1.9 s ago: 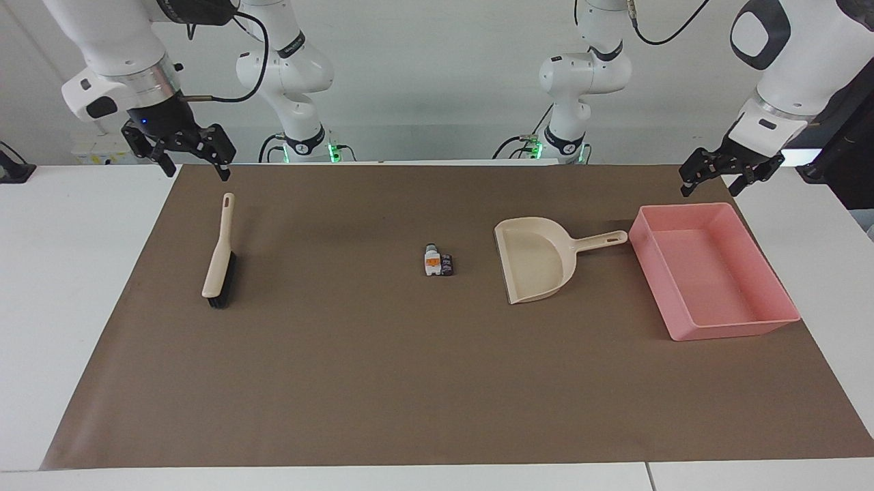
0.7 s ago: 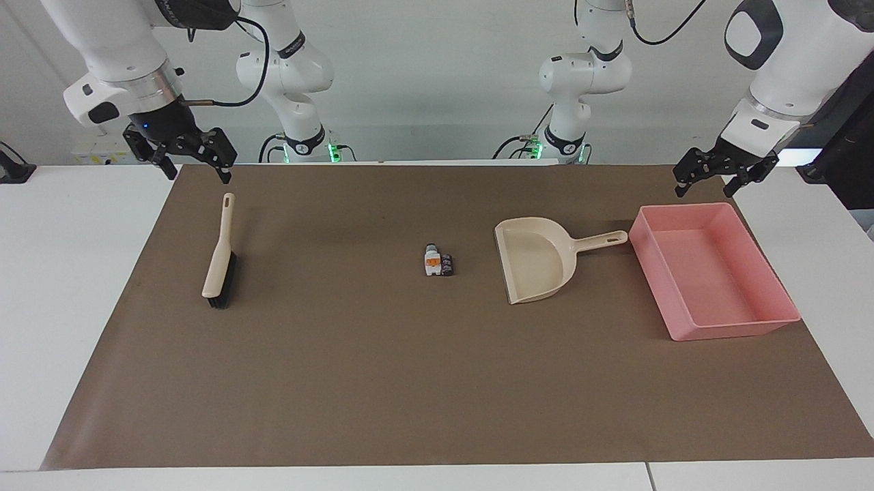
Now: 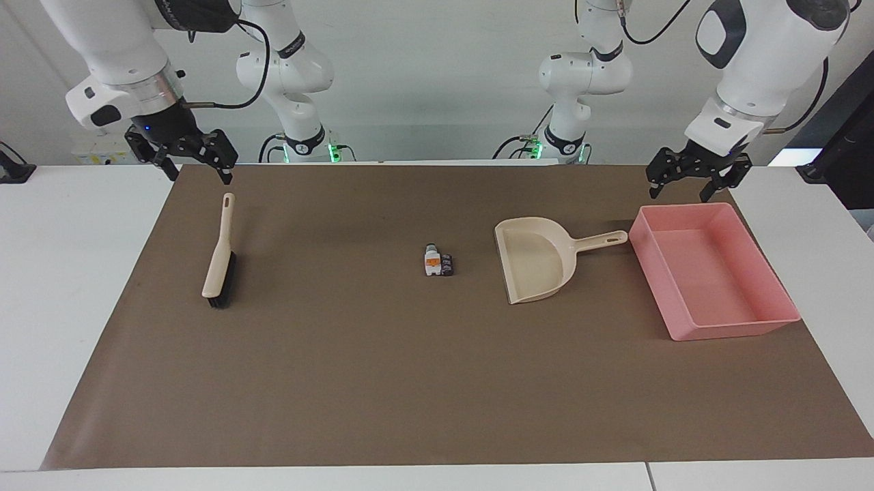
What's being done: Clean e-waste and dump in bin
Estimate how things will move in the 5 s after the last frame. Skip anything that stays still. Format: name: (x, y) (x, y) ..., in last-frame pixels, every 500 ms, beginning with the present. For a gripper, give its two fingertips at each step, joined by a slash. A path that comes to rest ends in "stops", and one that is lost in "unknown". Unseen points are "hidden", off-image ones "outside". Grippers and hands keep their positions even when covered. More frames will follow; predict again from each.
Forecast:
beige hand brush: (220, 255) (220, 255) (220, 255) (220, 255) (220, 255) (219, 256) (223, 256) (262, 253) (343, 240) (377, 241) (405, 246)
beige dustpan: (544, 256) (544, 256) (544, 256) (544, 256) (544, 256) (544, 256) (544, 256) (544, 256) (542, 257) (531, 258) (516, 253)
robot's left gripper: (662, 194)/(708, 196) (601, 205)/(648, 220) (526, 223)/(559, 247) (511, 238)/(531, 267) (565, 237)/(582, 269) (583, 233)/(600, 261) (584, 235)/(600, 262) (584, 235)/(598, 261) (588, 242)/(594, 254) (576, 243)/(579, 253) (557, 241)/(559, 251)
robot's right gripper: (175, 176)/(225, 180) (178, 207)/(223, 207) (199, 225)/(236, 226) (209, 225)/(244, 225) (210, 224)/(240, 223) (217, 225)/(237, 225) (222, 224)/(232, 224) (265, 219)/(276, 218) (347, 200)/(356, 201) (377, 205)/(386, 206) (398, 212)/(407, 212)

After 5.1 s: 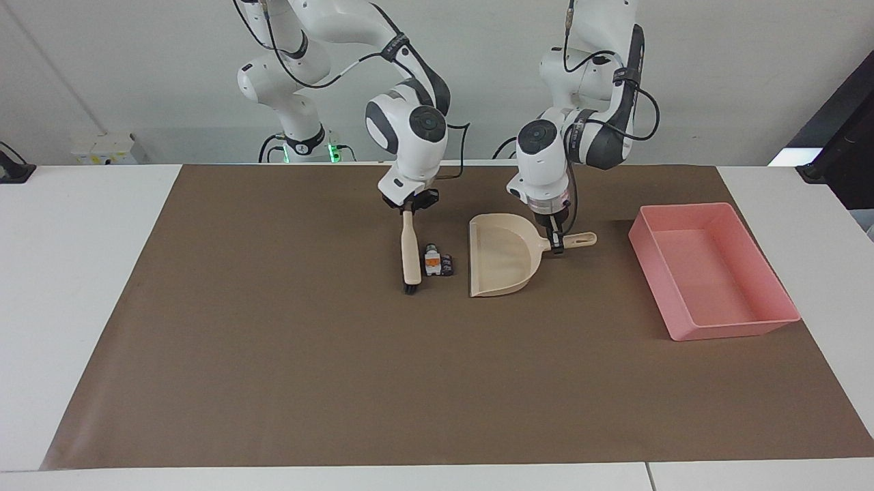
beige hand brush: (410, 247) (447, 239) (488, 224) (477, 220) (422, 219) (320, 250) (239, 261) (218, 263) stops
beige dustpan: (513, 252) (513, 252) (510, 252) (503, 252) (505, 258) (530, 266) (560, 258) (627, 250) (694, 253) (758, 254) (806, 242)
grey, orange and green switch: (432, 261) (462, 253) (512, 246) (507, 245) (503, 252) (528, 260) (561, 253) (626, 244) (692, 245) (751, 245) (720, 254)
small black electronic component: (447, 265) (474, 264) (521, 268) (513, 267) (516, 274) (542, 285) (576, 279) (644, 270) (709, 267) (763, 264) hidden
robot's left gripper: (556, 241)/(559, 251) (556, 242)/(558, 252) (556, 242)/(558, 253) (543, 242)/(544, 253) (547, 250)/(549, 261) (576, 262)/(578, 274) (611, 251)/(616, 263) (675, 237)/(682, 250) (745, 229)/(755, 241) (823, 224)/(833, 235) outside
robot's right gripper: (404, 213)/(413, 214) (442, 204)/(451, 202) (478, 189)/(487, 186) (473, 183)/(482, 181) (413, 182)/(424, 181) (313, 212)/(324, 211) (237, 223)/(248, 223) (219, 229)/(229, 229) (219, 228)/(229, 228) (211, 228)/(233, 226) (167, 237)/(210, 235)

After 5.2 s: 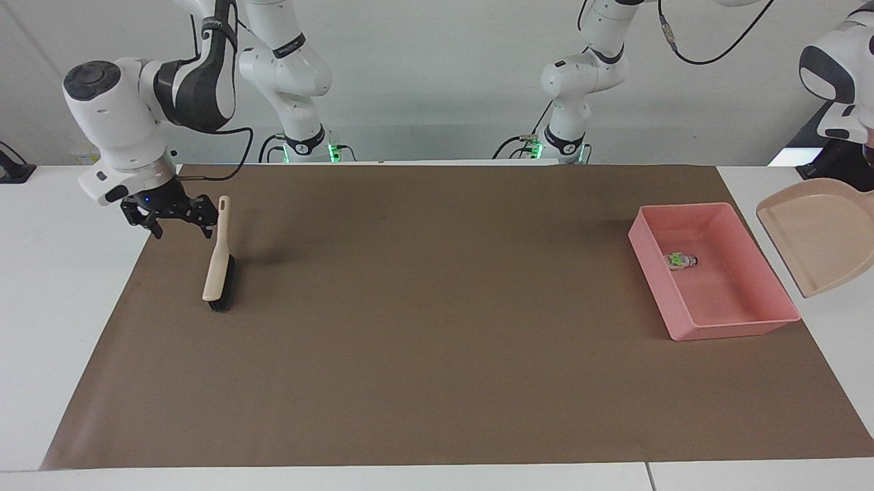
beige dustpan: (823, 232) (819, 227) (756, 242) (645, 257) (548, 267) (526, 276) stops
robot's left gripper: outside outside (815, 199)/(824, 213) (696, 232)/(702, 244) (585, 247)/(588, 259) (569, 256)/(571, 267) (586, 253)/(593, 273) (645, 226)/(668, 259) (658, 201)/(694, 226) (675, 189)/(719, 199) (693, 167)/(739, 171)
robot's right gripper: (160, 234)/(206, 234) (156, 191)/(205, 199) (147, 171)/(197, 179) (159, 170)/(208, 177) (173, 171)/(223, 177) stops

